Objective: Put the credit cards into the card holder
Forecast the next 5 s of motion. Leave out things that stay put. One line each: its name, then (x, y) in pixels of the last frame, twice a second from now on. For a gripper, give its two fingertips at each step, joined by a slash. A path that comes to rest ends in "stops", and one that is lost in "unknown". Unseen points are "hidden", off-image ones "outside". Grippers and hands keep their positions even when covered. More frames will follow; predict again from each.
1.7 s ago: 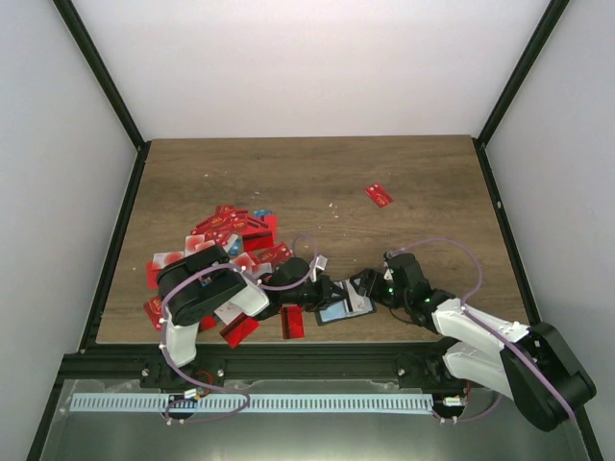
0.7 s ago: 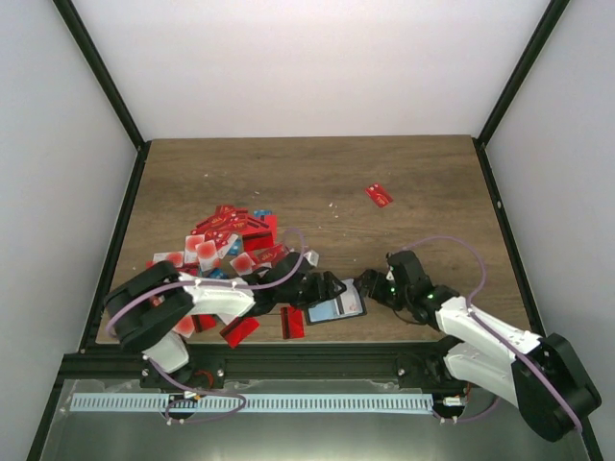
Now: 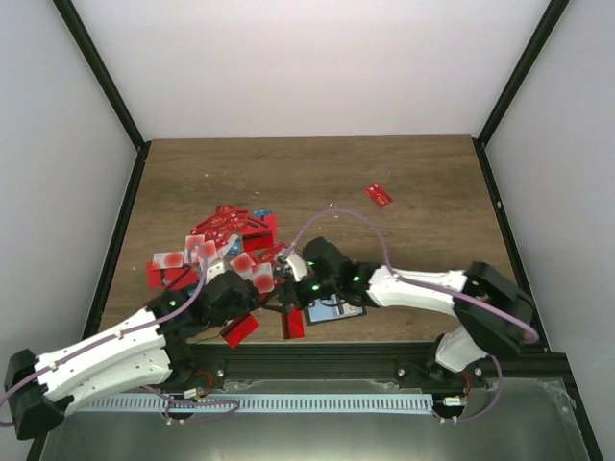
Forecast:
robot's left gripper: (232, 304)/(260, 293) (207, 321)/(231, 308) (212, 314)/(228, 303) (217, 314)/(231, 302) (219, 318)/(230, 309) (223, 319)/(230, 313) (222, 319)/(230, 313) (224, 320)/(228, 317) (224, 320)/(229, 316) (220, 323)/(226, 318) (226, 322)/(233, 316)
robot's right gripper: (263, 306)/(276, 298) (233, 325)/(244, 317) (229, 304)/(240, 298) (223, 304)/(234, 298) (224, 308)/(235, 303) (227, 310)/(238, 305) (235, 296)/(246, 292) (227, 309)/(238, 304) stops

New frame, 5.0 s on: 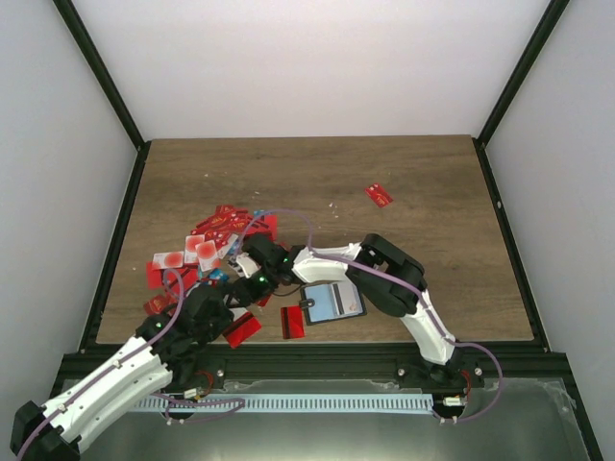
white card with pale floral print: (234, 309) (240, 307) (247, 305) (253, 304) (252, 303) (251, 303) (255, 293) (263, 277) (271, 261) (286, 264) (306, 269)
robot's left gripper: (226, 321)/(233, 316) (234, 312)/(241, 307) (236, 306)/(243, 301) (246, 299)/(252, 296) (246, 300)/(250, 298) (246, 300)/(249, 299) (245, 292)/(245, 292) (256, 267)/(257, 267) (268, 258)/(268, 258) (270, 258)/(271, 258) (272, 273)/(280, 272)
robot's right gripper: (229, 308)/(239, 303) (244, 303)/(253, 301) (252, 303)/(258, 302) (251, 296)/(257, 296) (251, 296)/(257, 295) (251, 296)/(257, 295) (252, 290)/(260, 289) (277, 267)/(285, 266) (281, 271)/(283, 271) (281, 269)/(281, 269) (312, 277)/(312, 277)

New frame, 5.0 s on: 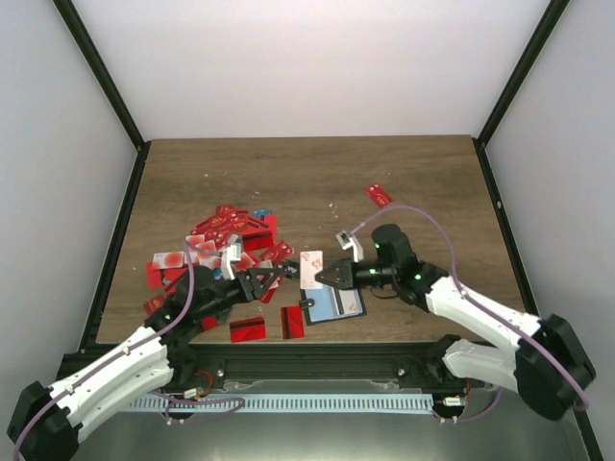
white card with pale floral print: (311, 270) (325, 276) (339, 282) (346, 290) (337, 294) (333, 297) (332, 299) (332, 299) (331, 301) (328, 305) (326, 307)
robot's left gripper: (272, 275)/(281, 273) (285, 302)/(307, 306) (294, 304)/(315, 311) (305, 300)/(308, 301) (292, 294)/(297, 296) (290, 297)/(300, 300) (291, 301)/(299, 304) stops
robot's right gripper: (317, 278)/(317, 278) (356, 291)/(356, 291) (358, 292)/(358, 292) (349, 298)/(349, 298) (341, 301)/(341, 301) (336, 301)/(336, 301) (336, 304)/(336, 304) (337, 304)/(337, 304) (334, 306)/(334, 306) (333, 312)/(333, 312) (330, 314)/(330, 314)

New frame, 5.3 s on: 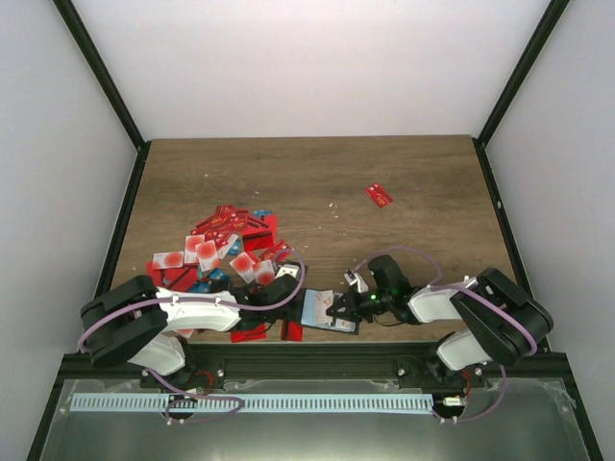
black card holder with clear sleeves: (330, 311) (329, 313) (326, 315) (326, 315) (326, 315) (325, 315) (325, 316) (323, 315) (320, 311) (318, 305) (319, 305)
white card with pale floral print: (324, 307) (318, 309) (314, 311) (313, 313) (312, 313) (311, 313) (310, 313) (307, 313) stops
robot's left gripper: (296, 302)/(300, 303) (297, 302)/(300, 303) (290, 308)/(293, 308) (290, 308)/(293, 308) (290, 308)/(293, 308) (291, 308)/(293, 308) (291, 308)/(292, 308) (287, 309)/(288, 309) (284, 309)/(285, 309) (276, 308)/(288, 308) (294, 297)/(303, 299)
robot's right gripper: (328, 313)/(328, 313) (322, 315)/(322, 315) (317, 313)/(325, 316) (322, 312)/(327, 312) (324, 313)/(324, 313) (324, 312)/(324, 312) (319, 317)/(319, 317) (323, 338)/(323, 338) (326, 329)/(326, 329) (330, 307)/(335, 306) (341, 293)/(353, 295)

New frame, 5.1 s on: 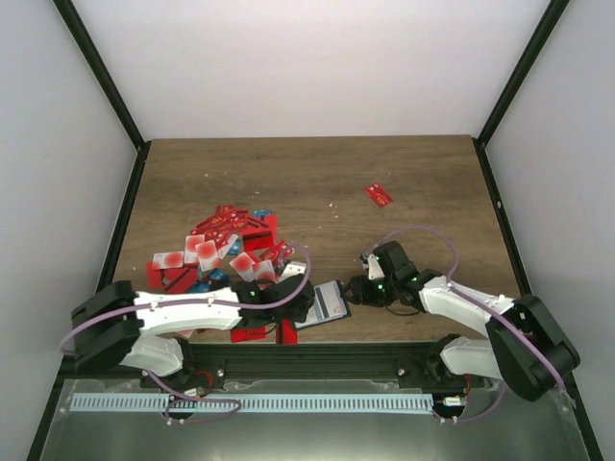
robot's left gripper: (299, 300)/(305, 302) (317, 309)/(319, 310) (320, 308)/(322, 309) (323, 307)/(324, 307) (322, 307)/(323, 307) (326, 307)/(327, 307) (326, 307)/(326, 307) (324, 308)/(324, 308) (318, 308)/(318, 308) (301, 303)/(303, 304) (282, 304)/(284, 305)
robot's right gripper: (342, 295)/(354, 297) (336, 299)/(350, 301) (332, 299)/(343, 302) (327, 295)/(334, 298) (341, 287)/(354, 289) (334, 297)/(346, 300) (328, 300)/(337, 304) (326, 300)/(334, 304) (316, 290)/(324, 294) (301, 294)/(309, 298) (298, 302)/(306, 306)

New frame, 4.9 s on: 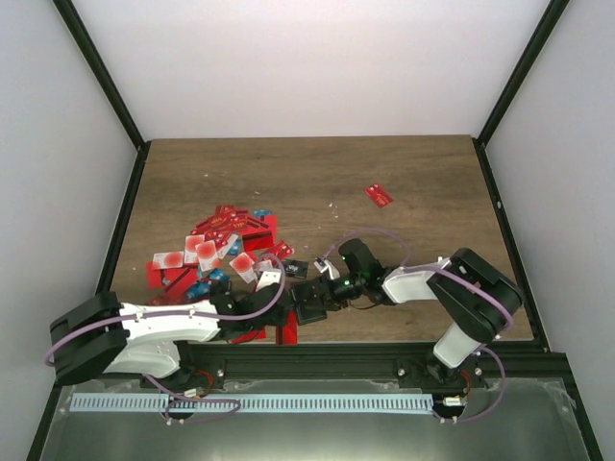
robot's left gripper: (283, 304)/(285, 304) (278, 304)/(290, 306) (278, 312)/(293, 316) (265, 302)/(283, 303) (270, 301)/(286, 304) (281, 303)/(292, 305) (273, 274)/(283, 274) (294, 282)/(299, 283) stops
robot's right gripper: (298, 303)/(306, 306) (296, 301)/(305, 304) (296, 302)/(305, 304) (296, 301)/(305, 304) (295, 300)/(305, 302) (298, 296)/(307, 297) (294, 298)/(303, 298) (290, 296)/(299, 296) stops

